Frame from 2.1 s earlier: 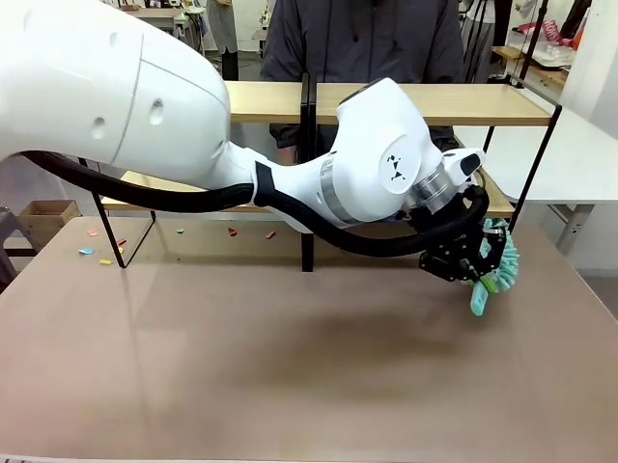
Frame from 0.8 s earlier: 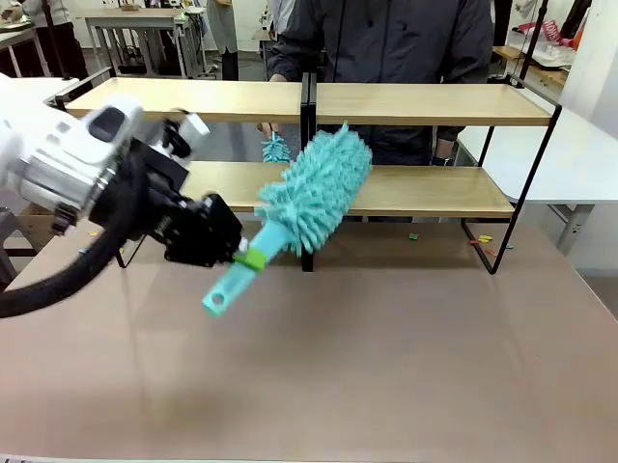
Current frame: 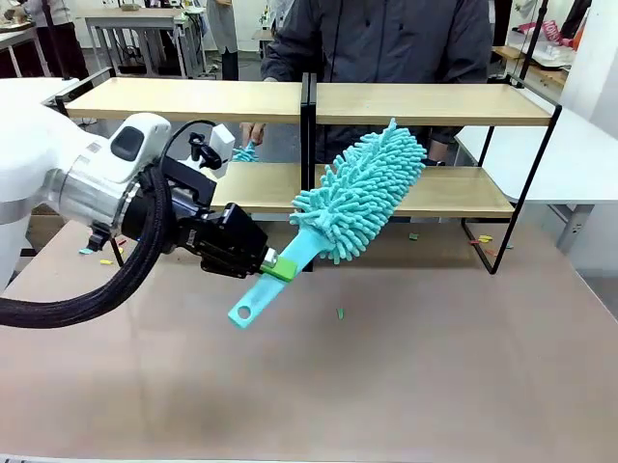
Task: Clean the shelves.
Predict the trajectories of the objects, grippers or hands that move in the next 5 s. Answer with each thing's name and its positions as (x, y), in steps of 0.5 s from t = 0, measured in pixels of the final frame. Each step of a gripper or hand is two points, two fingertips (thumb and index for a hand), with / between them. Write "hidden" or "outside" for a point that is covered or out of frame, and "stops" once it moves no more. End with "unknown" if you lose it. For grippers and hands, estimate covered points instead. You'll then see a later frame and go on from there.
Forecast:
teal microfiber duster: (343, 209) (348, 244) (352, 279) (329, 304) (347, 294) (370, 276) (383, 261) (401, 250) (439, 255) (478, 259) (470, 272)
second teal microfiber duster: (237, 176) (205, 174) (172, 172) (184, 169) hidden hidden hidden hidden hidden hidden hidden
human hand on the left: (257, 144)/(244, 147) (233, 144)/(220, 145) (209, 144)/(196, 143) (229, 143)/(217, 140) (269, 159)/(258, 161) (295, 170)/(284, 175) (295, 166)/(285, 173) (295, 164)/(286, 171) outside outside outside
robot's left gripper: (291, 274)/(288, 276) (307, 279)/(303, 282) (310, 322)/(305, 325) (301, 354)/(294, 355) (316, 357)/(309, 358) (371, 315)/(364, 316) (384, 307)/(380, 307) (408, 283)/(401, 284) (429, 285)/(423, 286) (460, 294)/(453, 295) (466, 277)/(460, 279)

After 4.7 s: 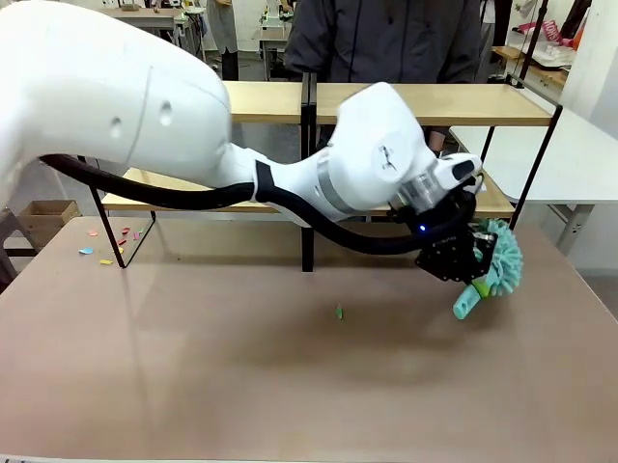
teal microfiber duster: (493, 261) (454, 280) (414, 298) (337, 262) (265, 217) (271, 242) (190, 202) (39, 57) (14, 24) (20, 27) (22, 28)
human hand on the right: (425, 168)/(431, 177) (424, 171)/(430, 181) (424, 175)/(430, 185) (422, 177)/(428, 187) (419, 177)/(424, 187) stops
robot's left gripper: (483, 295)/(476, 296) (459, 278)/(453, 280) (414, 305)/(408, 307) (271, 351)/(266, 351) (210, 268)/(206, 271) (217, 300)/(214, 302) (40, 260)/(46, 264) outside outside outside outside

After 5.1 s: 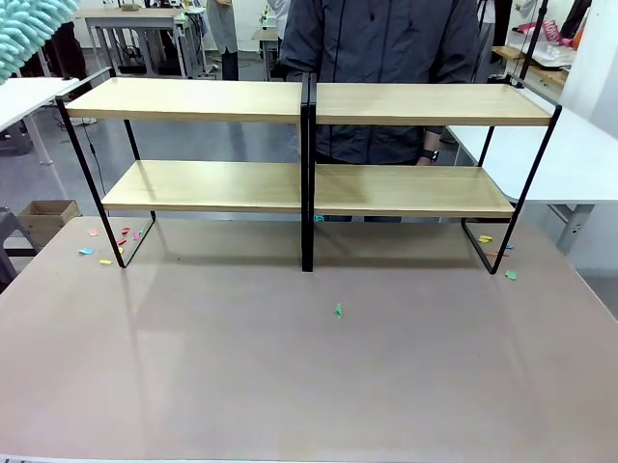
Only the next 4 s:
teal microfiber duster: (21, 28) (82, 210) (159, 297) (184, 307) (210, 317) (218, 337) stops
robot's left gripper: outside outside (12, 332)/(18, 332) (97, 334)/(100, 335) (94, 308)/(108, 316) (59, 266)/(66, 272) outside/(33, 234) outside/(62, 202) outside/(49, 205)
robot's right gripper: outside (573, 146)/(586, 125) (503, 253)/(491, 230) (504, 283)/(485, 260) (504, 278)/(485, 256) (504, 279)/(486, 256) (504, 279)/(486, 257) (519, 222)/(526, 173) (512, 228)/(517, 180)

